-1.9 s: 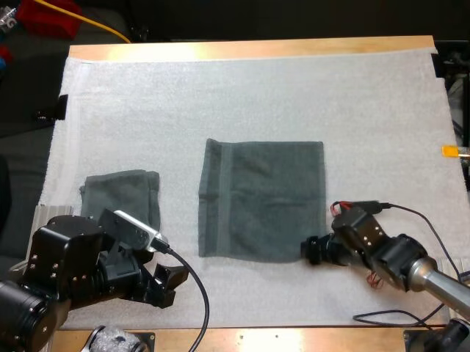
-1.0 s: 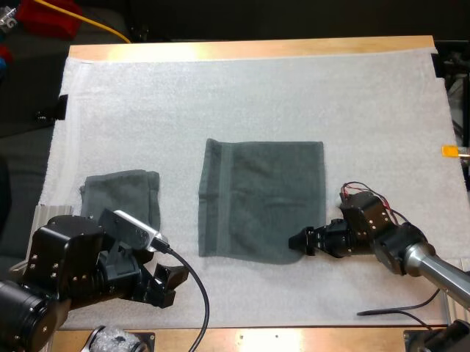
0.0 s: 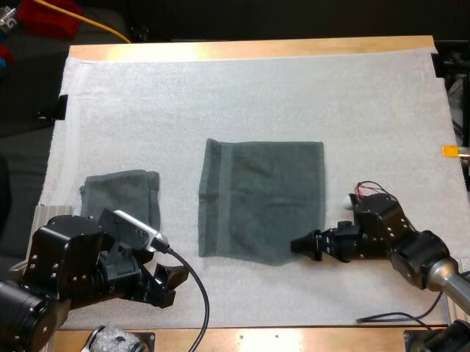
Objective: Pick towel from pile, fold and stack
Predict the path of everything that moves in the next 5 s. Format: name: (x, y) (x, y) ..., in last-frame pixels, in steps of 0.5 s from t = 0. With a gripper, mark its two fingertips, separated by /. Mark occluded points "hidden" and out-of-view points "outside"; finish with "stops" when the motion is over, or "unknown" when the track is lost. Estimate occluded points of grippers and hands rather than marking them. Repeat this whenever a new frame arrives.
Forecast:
robot's left gripper: (156, 254)/(189, 265) (156, 254)/(189, 265) (156, 254)/(189, 265) (156, 254)/(189, 265) (156, 254)/(189, 265) (156, 254)/(189, 265) (156, 253)/(189, 265) (156, 253)/(189, 265) (161, 251)/(193, 262) (188, 254)/(216, 258) (199, 256)/(226, 255)
robot's right gripper: (294, 247)/(318, 236) (325, 261)/(356, 248) (321, 256)/(353, 250) (314, 254)/(341, 256) (307, 256)/(333, 258) (298, 256)/(325, 258) (308, 254)/(324, 256) (317, 254)/(317, 254) (331, 261)/(331, 261) (338, 268)/(339, 268) (338, 268)/(339, 268)

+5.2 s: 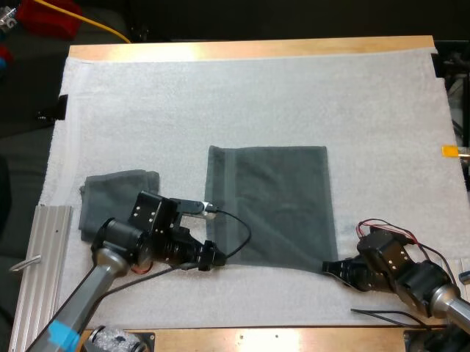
dark gray towel: (269, 208) (269, 208) (269, 208) (269, 208) (269, 211) (269, 219) (269, 227) (270, 233) (270, 228) (269, 219) (269, 214)
robot's left gripper: (202, 254)/(229, 253) (208, 256)/(235, 253) (217, 259)/(242, 254) (222, 258)/(239, 255) (221, 262)/(222, 261) (216, 263)/(216, 263) (217, 288)/(218, 288) (223, 294)/(223, 294) (226, 261)/(227, 261) (222, 231)/(222, 231) (228, 205)/(228, 205)
robot's right gripper: (338, 268)/(339, 268) (338, 268)/(339, 268) (338, 268)/(339, 268) (338, 268)/(339, 268) (337, 266)/(338, 266) (341, 250)/(341, 250) (343, 268)/(344, 267) (336, 271)/(337, 270) (326, 237)/(327, 237) (326, 210)/(327, 210) (320, 185)/(321, 185)

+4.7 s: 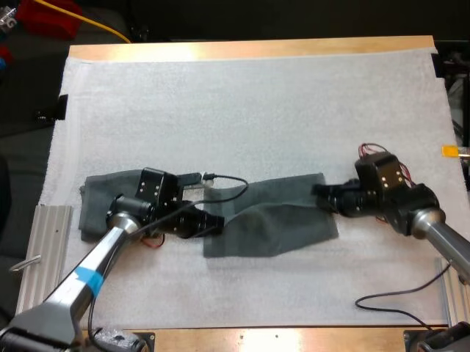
robot's left gripper: (224, 224)/(224, 224) (227, 204)/(228, 204) (222, 196)/(222, 196) (213, 198)/(232, 193) (207, 178)/(233, 175) (190, 199)/(219, 198) (176, 221)/(204, 225) (182, 227)/(208, 232) (183, 228)/(209, 232) (186, 230)/(211, 235) (186, 230)/(211, 235)
robot's right gripper: (322, 196)/(323, 196) (322, 183)/(323, 183) (326, 176)/(327, 176) (320, 176)/(331, 176) (308, 169)/(346, 162) (325, 196)/(364, 182) (333, 205)/(374, 189) (343, 201)/(384, 187) (353, 196)/(390, 186) (331, 199)/(358, 192) (322, 202)/(345, 202)

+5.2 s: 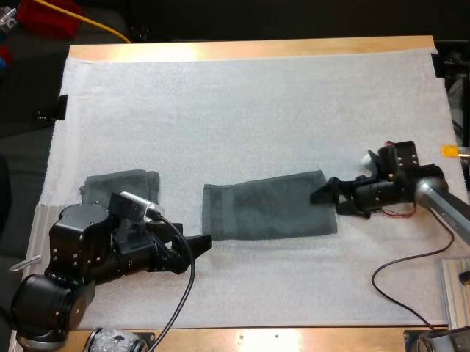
dark gray towel: (270, 208) (270, 208) (269, 209) (291, 213) (294, 214) (291, 215) (289, 215) (284, 216) (283, 216) stops
robot's right gripper: (314, 201)/(338, 201) (299, 201)/(324, 202) (303, 207)/(318, 208) (338, 217)/(339, 217) (366, 215)/(368, 215) (345, 212)/(346, 212) (304, 213)/(306, 213) (285, 215)/(287, 215) (282, 216)/(283, 216) (273, 220)/(279, 220) (251, 219)/(269, 218)

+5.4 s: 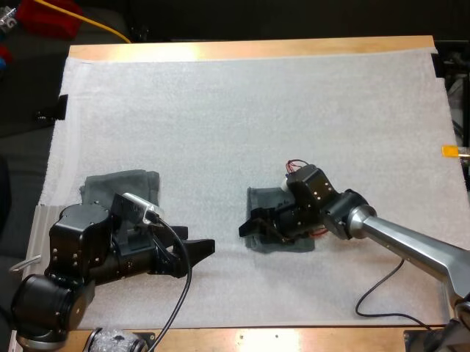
robot's left gripper: (191, 234)/(214, 240) (191, 234)/(214, 240) (191, 234)/(214, 240) (192, 239)/(215, 244) (200, 220)/(222, 224) (215, 206)/(238, 202) (224, 210)/(246, 202) (231, 218)/(251, 208) (241, 221)/(261, 210) (264, 221)/(287, 211) (271, 219)/(283, 213)
robot's right gripper: (242, 230)/(261, 228) (247, 217)/(267, 212) (270, 219)/(303, 205) (285, 226)/(319, 209) (289, 227)/(322, 209) (291, 230)/(325, 212) stops

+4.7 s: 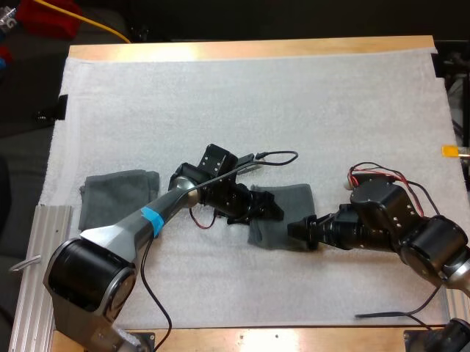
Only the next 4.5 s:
dark gray towel: (283, 218) (279, 220) (246, 213) (201, 202) (158, 192) (136, 196) (129, 191) (120, 196) (116, 200) (116, 200)
robot's left gripper: (266, 221)/(290, 210) (273, 221)/(275, 220) (242, 209)/(244, 209) (201, 182)/(203, 181) (155, 183)/(157, 183) (129, 186)/(132, 185) (117, 182)/(119, 181) (100, 186)/(105, 185) (72, 189)/(108, 182) (105, 191)/(138, 184)
robot's right gripper: (291, 230)/(325, 212) (291, 230)/(325, 212) (287, 231)/(319, 212) (286, 231)/(319, 213) (286, 233)/(317, 214) stops

